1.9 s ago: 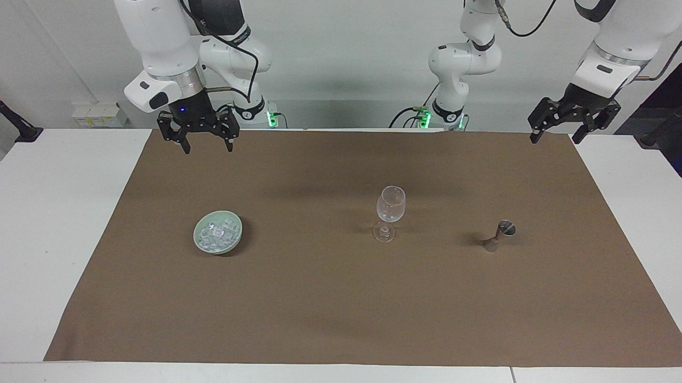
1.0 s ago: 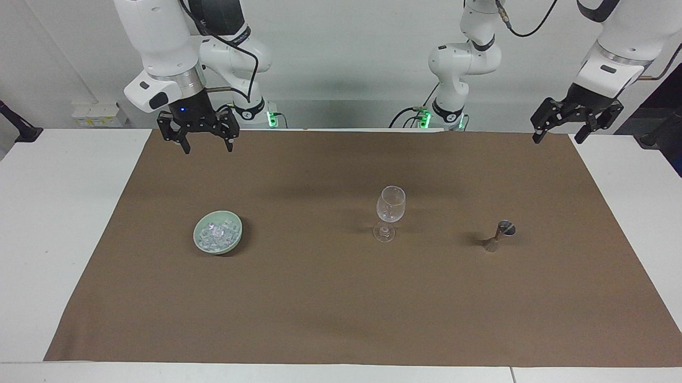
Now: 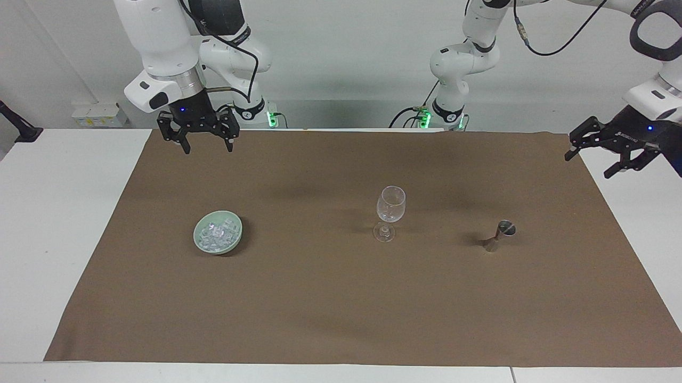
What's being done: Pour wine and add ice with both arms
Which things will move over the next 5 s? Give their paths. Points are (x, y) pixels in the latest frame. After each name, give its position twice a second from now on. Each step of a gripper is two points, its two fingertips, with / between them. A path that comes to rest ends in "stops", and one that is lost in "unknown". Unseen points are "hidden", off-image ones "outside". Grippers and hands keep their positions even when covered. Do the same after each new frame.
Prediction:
robot's left gripper: (568, 158)/(605, 174) (565, 183)/(592, 210) (549, 199)/(565, 228) (533, 205)/(544, 235) (519, 214)/(526, 244) (514, 222)/(523, 250) (506, 225)/(515, 251) (500, 227)/(508, 249) (495, 228)/(500, 247) stops

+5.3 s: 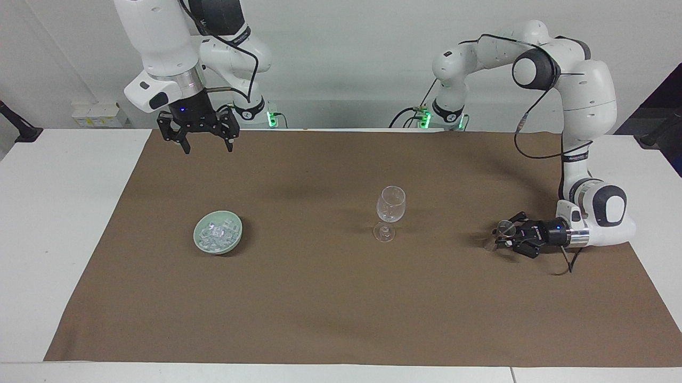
metal jigger: (498, 235) (498, 234) (495, 226) (483, 210) (457, 202) (440, 198) (435, 188) (431, 182) (434, 184) (431, 186) (425, 187)
robot's left gripper: (494, 233)/(497, 241) (494, 232)/(496, 239) (490, 224)/(491, 232) (479, 206)/(481, 214) (450, 200)/(450, 208) (437, 196)/(438, 204) (429, 187)/(430, 196) (428, 182)/(429, 190) (431, 184)/(433, 192) (431, 187)/(433, 196) (420, 189)/(422, 197)

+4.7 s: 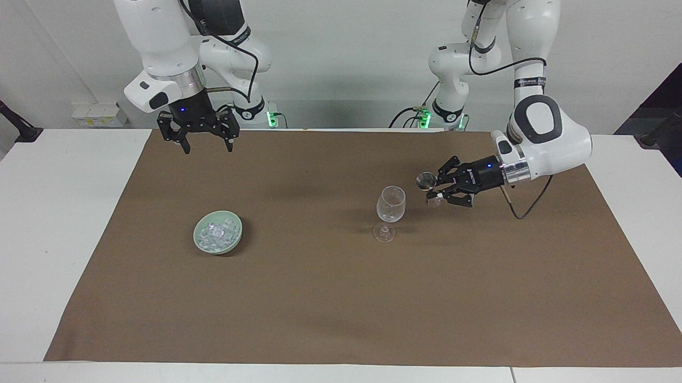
metal jigger: (429, 187) (422, 187) (421, 186) (420, 190) (419, 191) (419, 191) (419, 190) (417, 188) (415, 185) stops

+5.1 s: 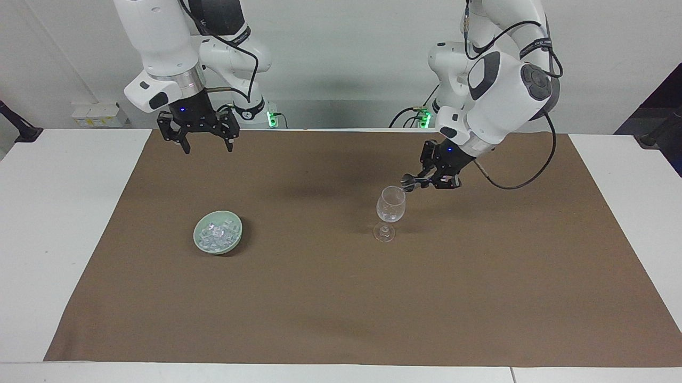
metal jigger: (418, 181) (413, 178) (414, 177) (411, 178) (409, 178) (406, 179) (406, 181) (410, 183) (433, 189) (475, 202) (500, 202)
robot's left gripper: (419, 179)/(424, 187) (415, 175)/(419, 182) (417, 173)/(422, 181) (413, 173)/(418, 179) (412, 173)/(418, 179) (410, 171)/(417, 177) (409, 175)/(415, 181) (413, 175)/(419, 181) (433, 182)/(440, 188) (477, 199)/(482, 206) (495, 201)/(498, 209)
robot's right gripper: (190, 151)/(229, 149) (190, 151)/(229, 149) (190, 151)/(229, 149) (190, 151)/(229, 149) (190, 151)/(229, 149) (190, 151)/(229, 149) (190, 151)/(229, 149) (190, 151)/(229, 149) (189, 151)/(228, 149) (180, 151)/(219, 151) (174, 159)/(212, 160)

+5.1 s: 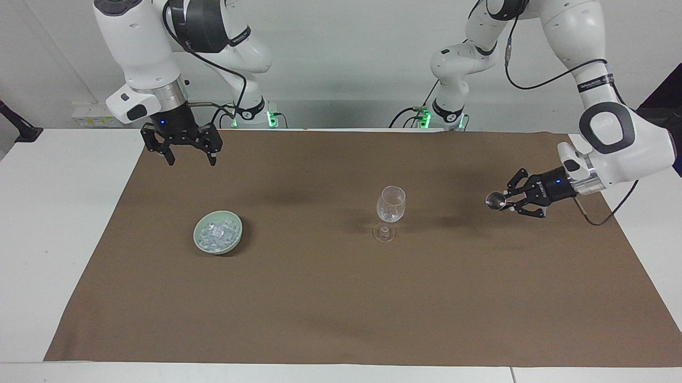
clear ice cube: (216, 231) (216, 231) (216, 231) (216, 231) (216, 231) (216, 231) (216, 231) (216, 231) (213, 228) (206, 221) (216, 204)
robot's left gripper: (496, 201)/(499, 209) (504, 203)/(506, 210) (496, 207)/(498, 213) (498, 204)/(500, 211) (497, 205)/(499, 212) (496, 205)/(498, 212) (496, 205)/(498, 213) (495, 204)/(498, 216) (502, 197)/(510, 223) (525, 192)/(534, 219) (536, 167)/(546, 199)
robot's right gripper: (174, 162)/(212, 162) (182, 205)/(217, 205) (186, 225)/(220, 225) (195, 230)/(227, 231) (199, 231)/(228, 232) (202, 232)/(229, 233) (206, 233)/(228, 234) (213, 234)/(222, 235) (212, 234)/(221, 235) (202, 225)/(211, 226) (211, 208)/(221, 209)

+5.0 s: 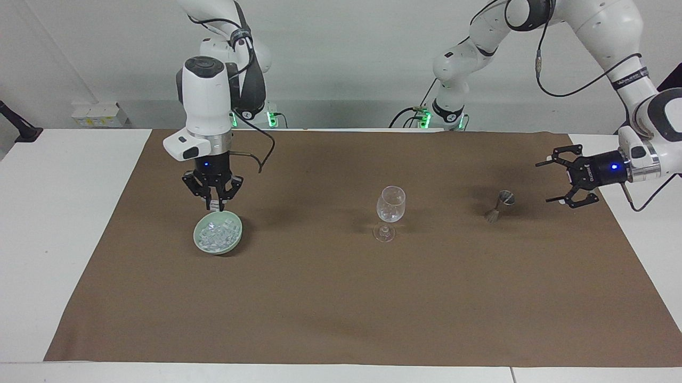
clear ice cube: (215, 205) (252, 178) (309, 158) (348, 155) (375, 168) (388, 181) (396, 193) stops
robot's left gripper: (537, 168)/(547, 200) (510, 166)/(531, 192) (500, 161)/(533, 170) (514, 149)/(552, 152) (525, 141)/(565, 144) (528, 141)/(568, 143) (530, 141)/(569, 143) (535, 143)/(574, 144) stops
robot's right gripper: (210, 208)/(220, 209) (248, 181)/(258, 182) (304, 160)/(315, 160) (346, 158)/(357, 158) (370, 171)/(380, 171) (387, 183)/(397, 182) (393, 196)/(403, 196) (392, 198)/(402, 198) (390, 200)/(399, 200) (389, 194)/(398, 194) (387, 193)/(400, 194)

